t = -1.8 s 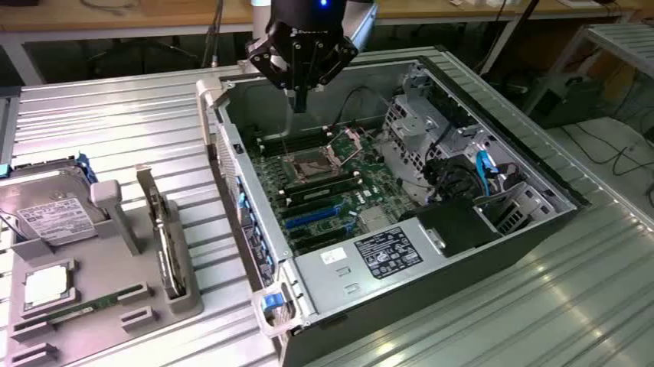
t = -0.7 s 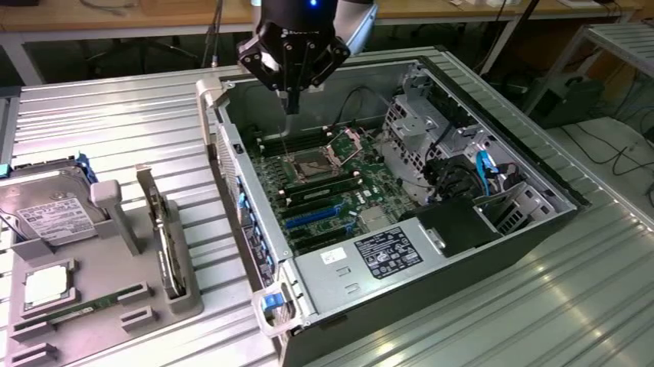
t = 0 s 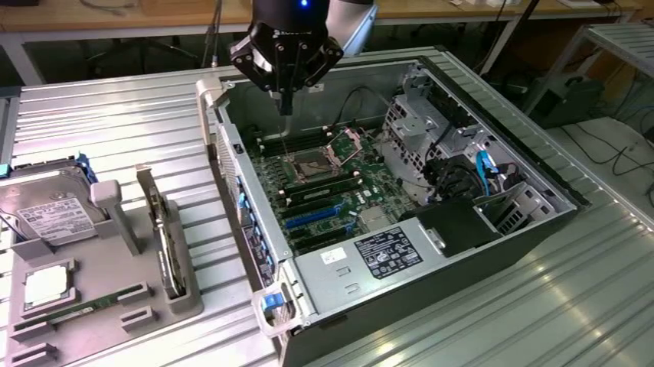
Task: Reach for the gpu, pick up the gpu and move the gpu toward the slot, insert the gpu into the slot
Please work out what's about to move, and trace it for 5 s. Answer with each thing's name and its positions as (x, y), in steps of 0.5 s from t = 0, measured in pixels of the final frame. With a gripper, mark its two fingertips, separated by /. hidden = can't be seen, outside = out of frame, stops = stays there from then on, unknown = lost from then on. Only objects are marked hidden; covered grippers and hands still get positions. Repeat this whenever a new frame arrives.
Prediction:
gripper: (284, 110)/(284, 110) (280, 111)/(279, 111) (275, 111)/(275, 111) (270, 112)/(270, 112) (265, 113)/(265, 113) (259, 114)/(259, 114) (255, 115)/(254, 115) (249, 116)/(249, 116) (244, 117)/(244, 117) (240, 118)/(239, 118) (234, 118)/(234, 119)

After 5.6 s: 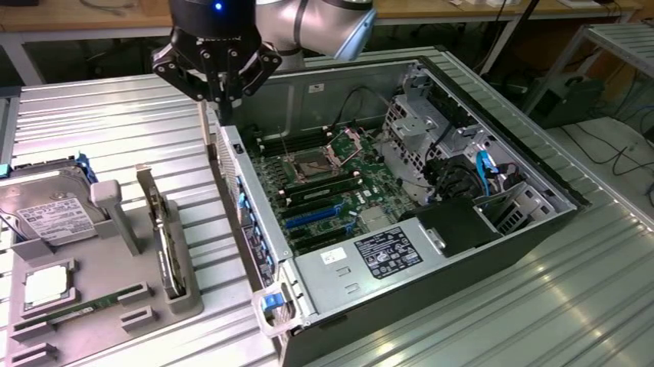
gripper: (227, 120)/(226, 120) (221, 121)/(221, 121) (216, 122)/(216, 122) (207, 123)/(206, 124) (201, 124)/(201, 125) (196, 125)/(196, 126) (190, 127)/(189, 127) (185, 128)/(185, 128) (181, 128)/(180, 128) (177, 129)/(176, 129) (170, 131)/(169, 131)

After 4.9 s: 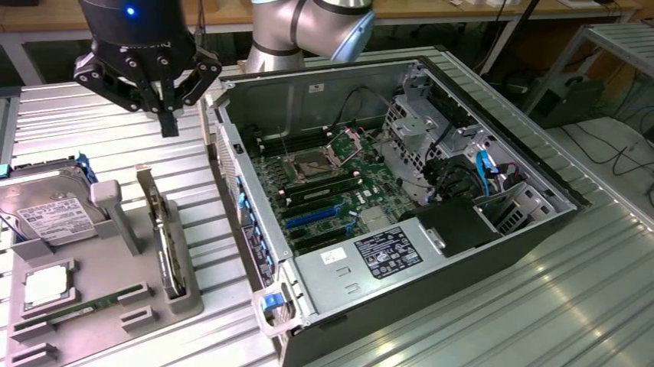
gripper: (172, 130)/(171, 130) (164, 132)/(163, 132) (157, 133)/(157, 133) (152, 135)/(151, 135) (148, 138)/(148, 138) (143, 142)/(143, 142) (139, 144)/(138, 144) (133, 148)/(133, 148) (133, 156)/(132, 156) (133, 162)/(132, 162) (133, 165)/(132, 165)

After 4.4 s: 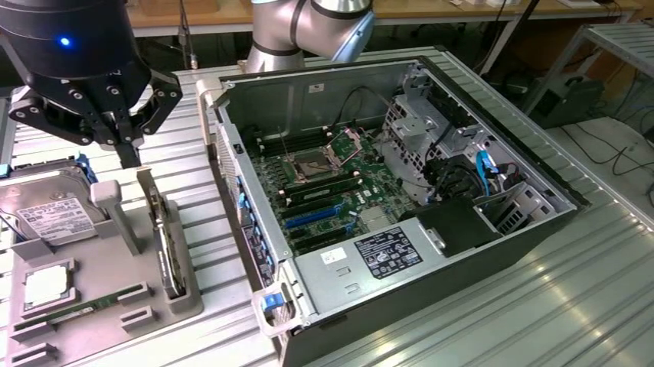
gripper: (133, 161)/(132, 161) (133, 165)/(132, 165) (133, 165)/(132, 165) (133, 165)/(132, 165) (133, 165)/(131, 165) (145, 162)/(119, 168) (155, 159)/(108, 168) (158, 173)/(105, 184) (161, 184)/(109, 196) (162, 186)/(110, 198) (162, 187)/(111, 201)

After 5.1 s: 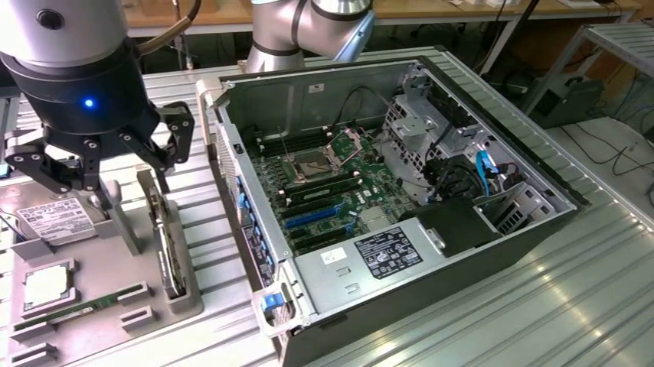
gripper: (162, 187)/(111, 202) (163, 193)/(113, 207) (165, 200)/(116, 215) (169, 211)/(120, 226) (173, 219)/(125, 234) (177, 225)/(131, 240) (180, 229)/(134, 244) (180, 229)/(136, 244) (181, 230)/(137, 245) (182, 233)/(139, 247) (183, 236)/(141, 249)

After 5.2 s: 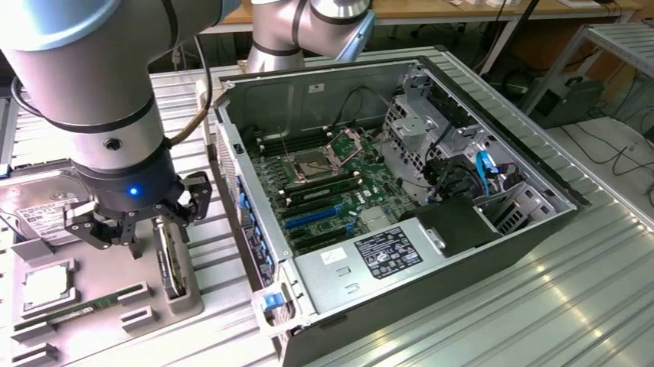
gripper: (184, 236)/(142, 250) (185, 239)/(144, 252) (186, 241)/(145, 254) (187, 245)/(147, 257) (187, 242)/(148, 255) (187, 241)/(148, 253) (185, 244)/(146, 256) (185, 244)/(146, 256) (178, 247)/(154, 254) stops

